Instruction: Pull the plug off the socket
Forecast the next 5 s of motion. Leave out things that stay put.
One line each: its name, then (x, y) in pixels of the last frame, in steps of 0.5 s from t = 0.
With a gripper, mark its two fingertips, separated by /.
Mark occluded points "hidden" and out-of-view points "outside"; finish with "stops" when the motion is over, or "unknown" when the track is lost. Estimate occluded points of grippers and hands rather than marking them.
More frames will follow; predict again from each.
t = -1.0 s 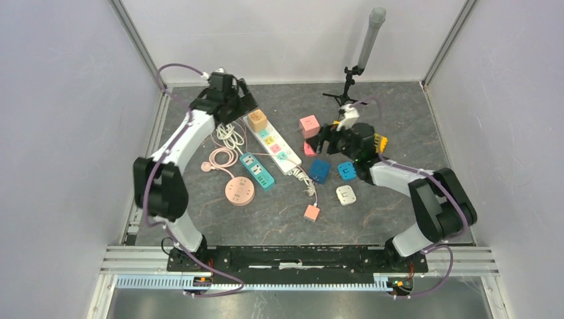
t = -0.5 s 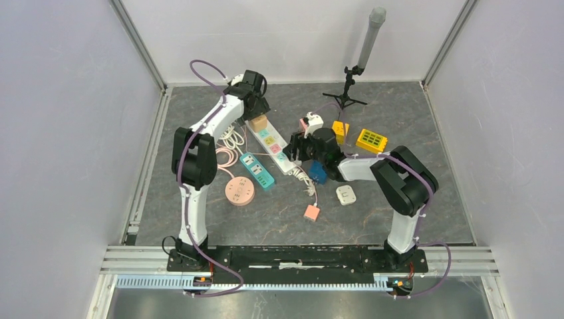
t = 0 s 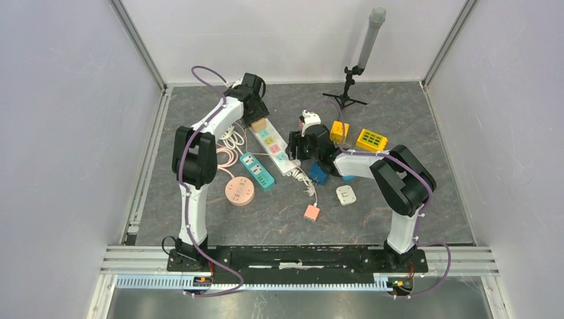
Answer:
tan cube plug: (258, 122) (262, 123) (261, 125) (262, 125) (262, 124) (247, 123) (257, 172) (265, 203) (267, 211) stops
small salmon charger: (311, 212) (305, 219) (301, 222) stops
robot's left gripper: (252, 125)/(265, 118) (257, 126)/(271, 119) (256, 126)/(270, 120) (256, 127)/(271, 122) (257, 127)/(271, 122) (237, 118)/(252, 111) (246, 168)/(260, 161) (261, 208)/(274, 203) (260, 214)/(276, 208) (245, 205)/(268, 198) (215, 167)/(242, 161)
robot's right gripper: (287, 150)/(301, 147) (282, 156)/(297, 152) (275, 159)/(286, 156) (277, 158)/(285, 155) (279, 156)/(285, 154) (279, 158)/(287, 155) (286, 130)/(299, 125) (302, 146)/(316, 141) (305, 149)/(320, 144) (308, 148)/(324, 143) (350, 144)/(376, 143)

